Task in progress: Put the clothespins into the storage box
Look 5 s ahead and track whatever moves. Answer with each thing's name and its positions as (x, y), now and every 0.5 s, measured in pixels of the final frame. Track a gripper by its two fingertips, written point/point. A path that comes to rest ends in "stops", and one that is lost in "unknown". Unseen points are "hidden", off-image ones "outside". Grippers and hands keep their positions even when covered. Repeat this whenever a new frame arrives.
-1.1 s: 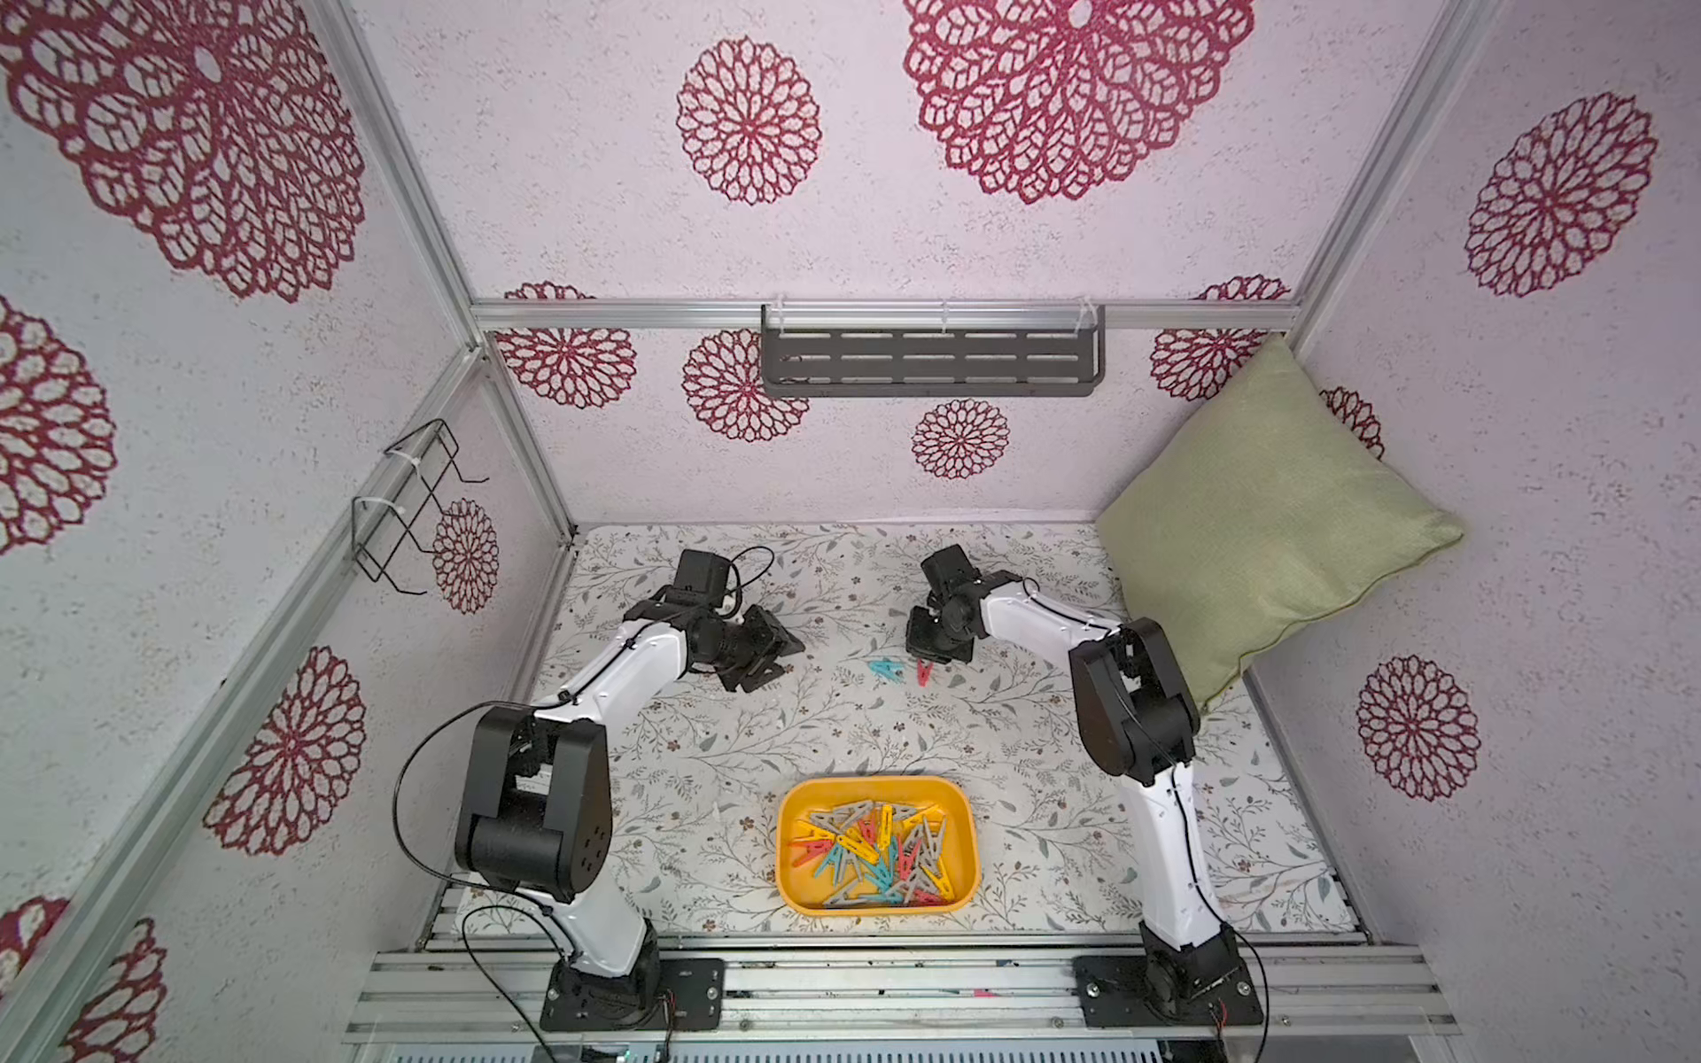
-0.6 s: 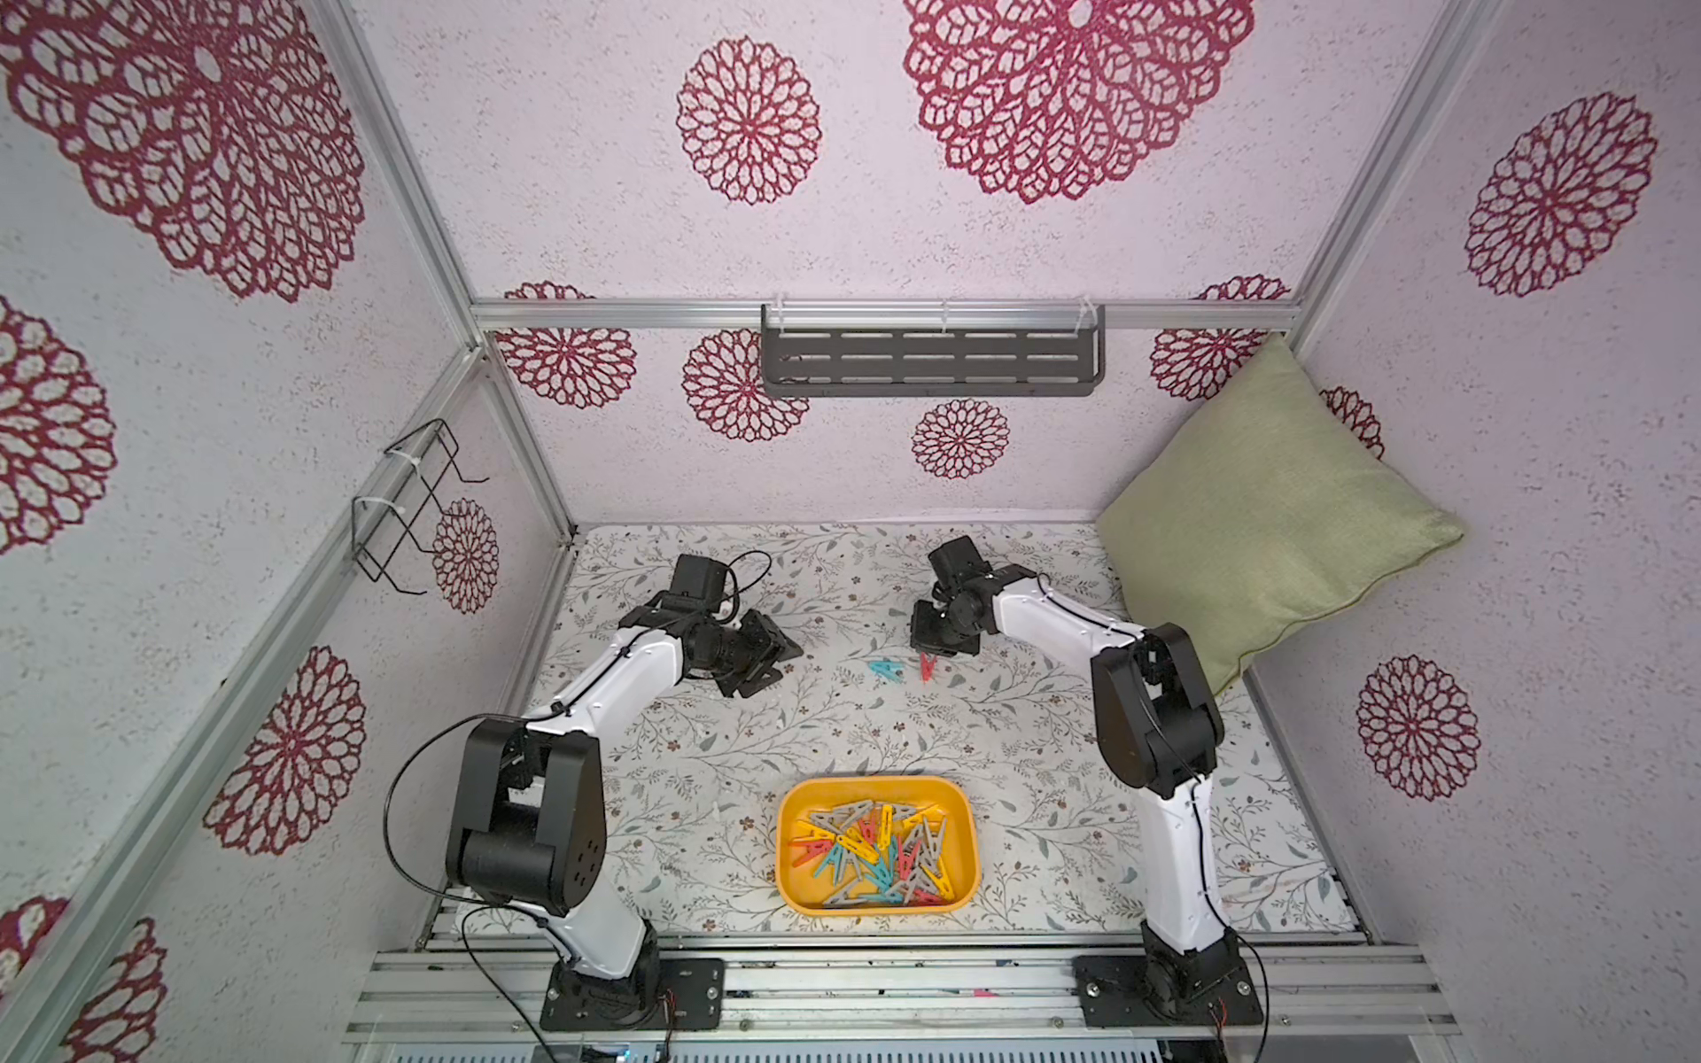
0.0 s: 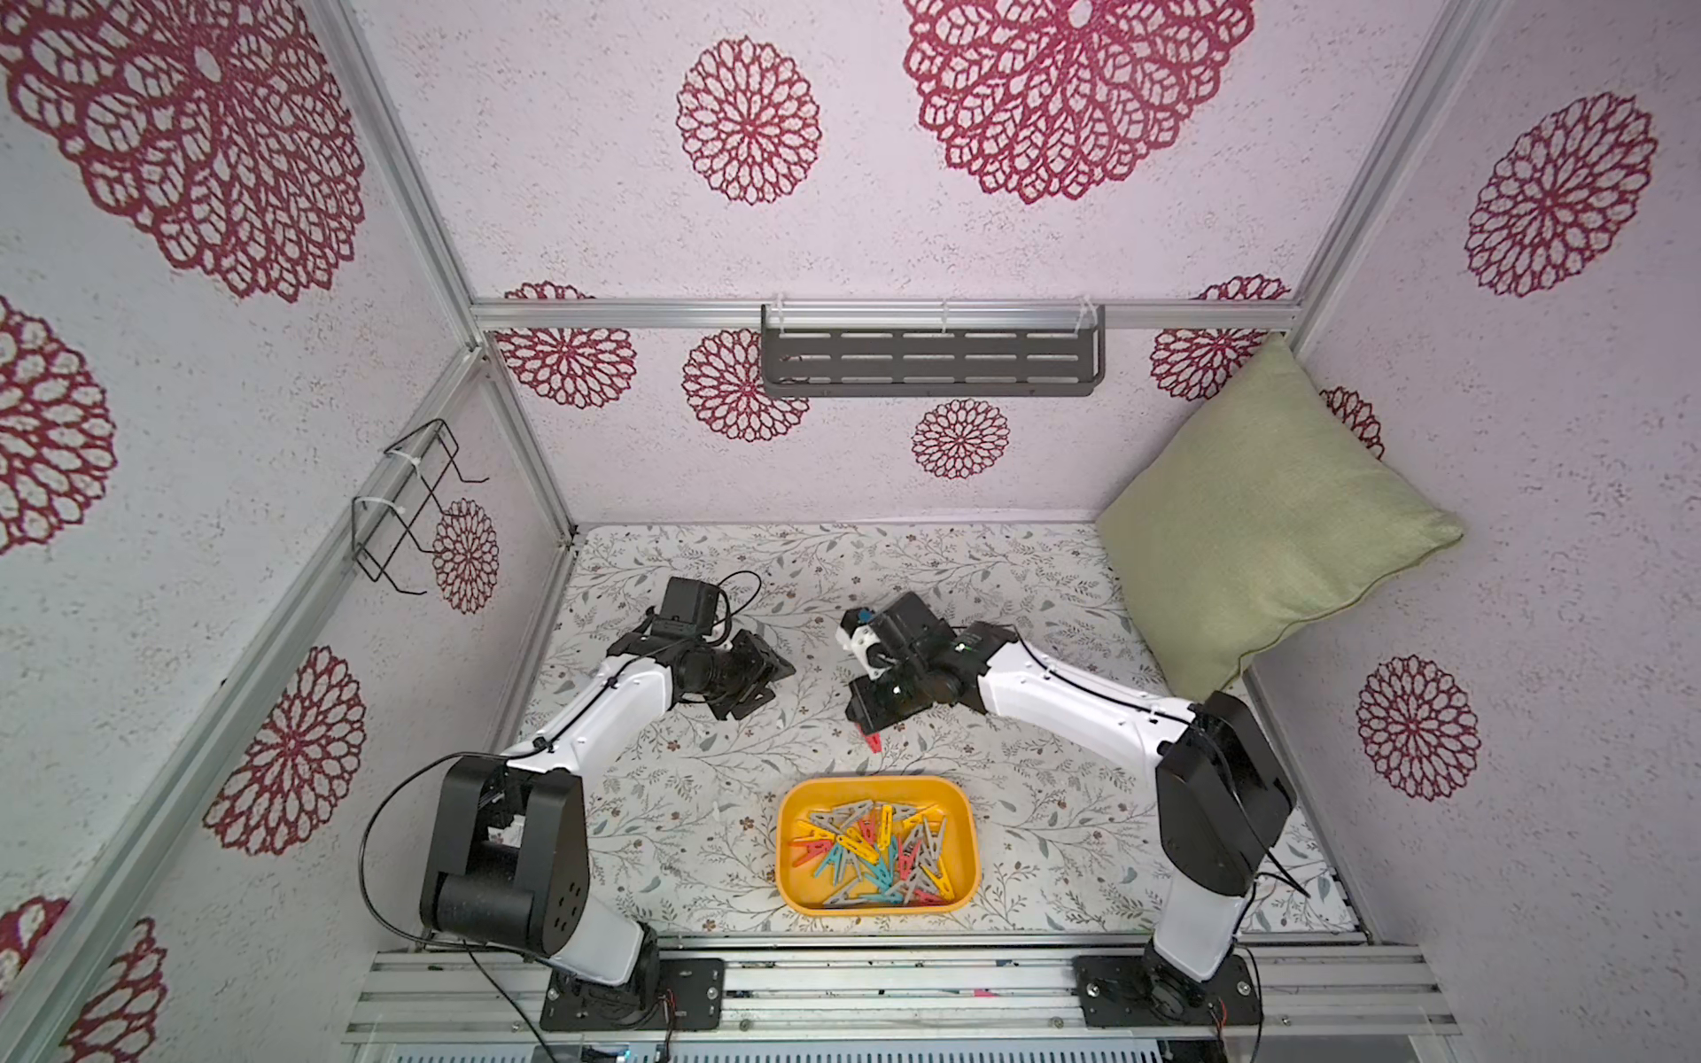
red clothespin: (874, 739) (869, 842) stops
teal clothespin: hidden (882, 667) (882, 667) hidden hidden hidden hidden hidden (881, 869) stops
robot's left gripper: (773, 694)/(793, 670) (761, 721)/(782, 695) (776, 719)/(797, 693) (785, 705)/(805, 679) (783, 694)/(802, 668) (782, 692)/(802, 667) (778, 688)/(798, 663) (761, 710)/(781, 684) (740, 723)/(762, 694) (677, 680)/(727, 634) (581, 643)/(657, 611)
robot's right gripper: (851, 714)/(852, 713) (839, 819)/(856, 804) (859, 714)/(886, 700) (887, 695)/(915, 683) (878, 690)/(906, 678) (882, 680)/(886, 678) (882, 681)/(885, 680) (863, 791)/(865, 789) (863, 839)/(890, 811) (908, 693)/(969, 665) (1025, 581)/(1102, 576)

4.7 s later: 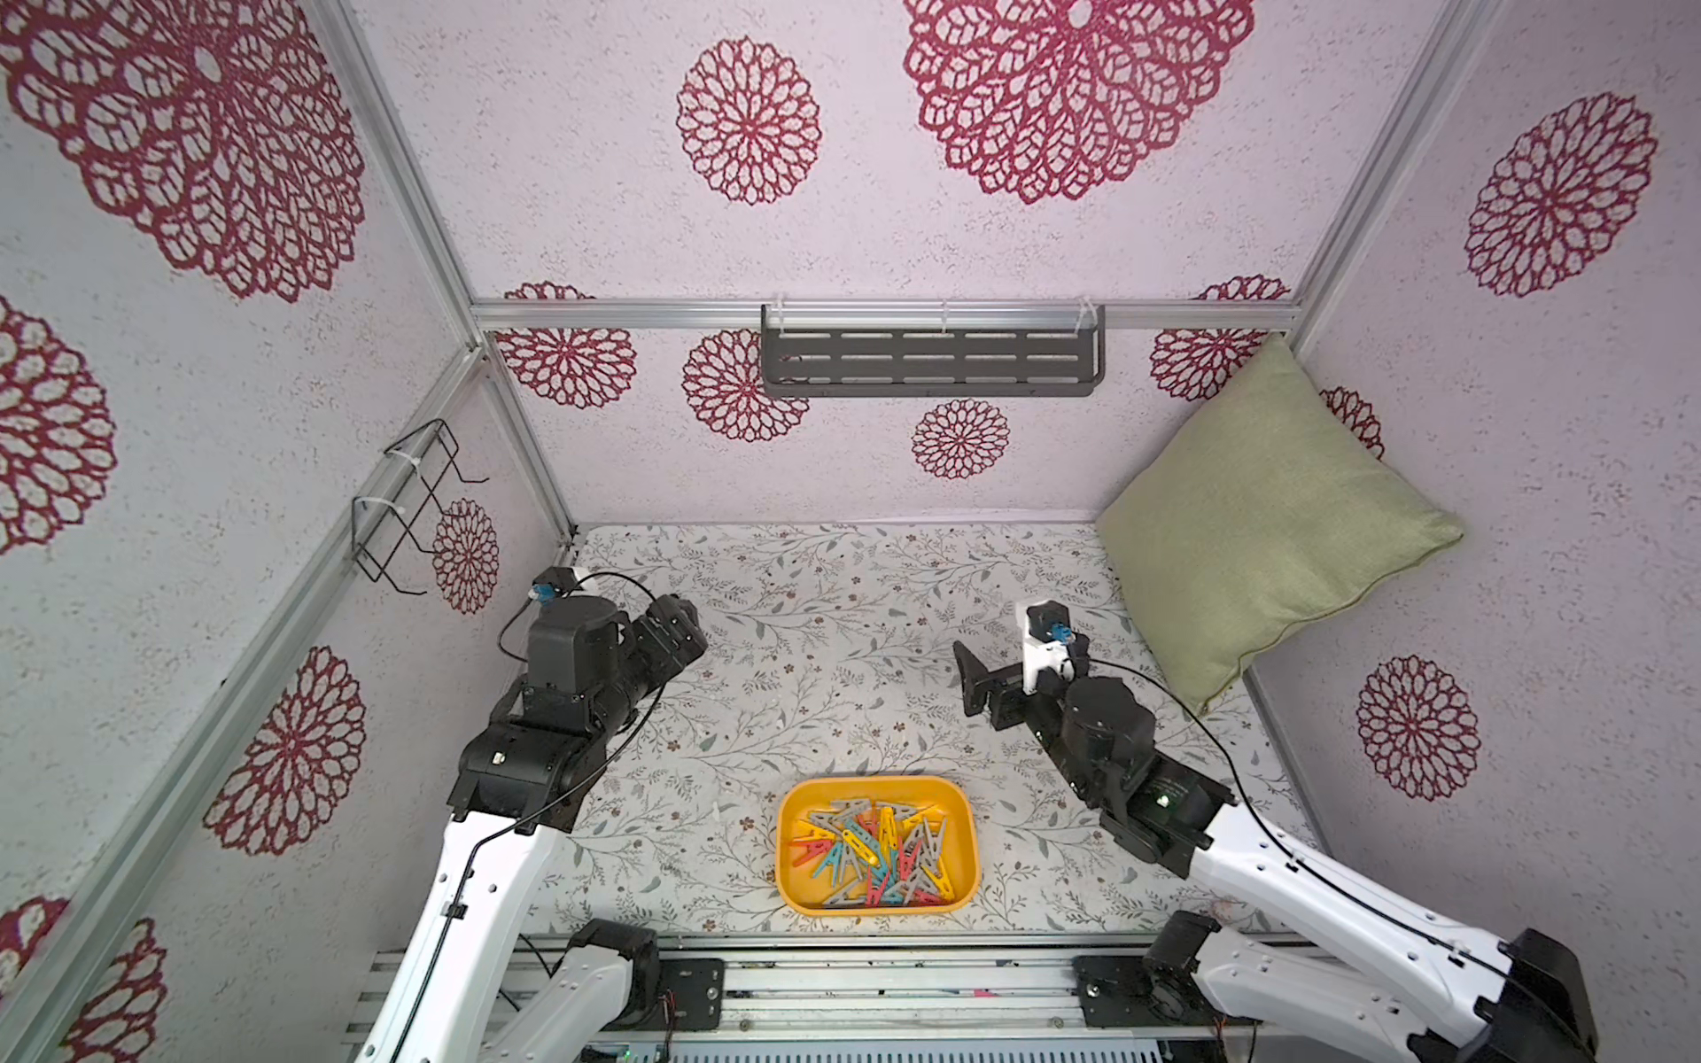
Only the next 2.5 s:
robot's left gripper: (630, 650)/(690, 607) (560, 648)/(635, 616) (545, 718)/(609, 681) (570, 681)/(632, 656) (569, 675)/(633, 650) unknown
robot's right gripper: (955, 646)/(1028, 624) (1053, 599)/(1126, 600) (1094, 679)/(1162, 688) (1090, 669)/(1159, 676) (1098, 664)/(1168, 674) unknown

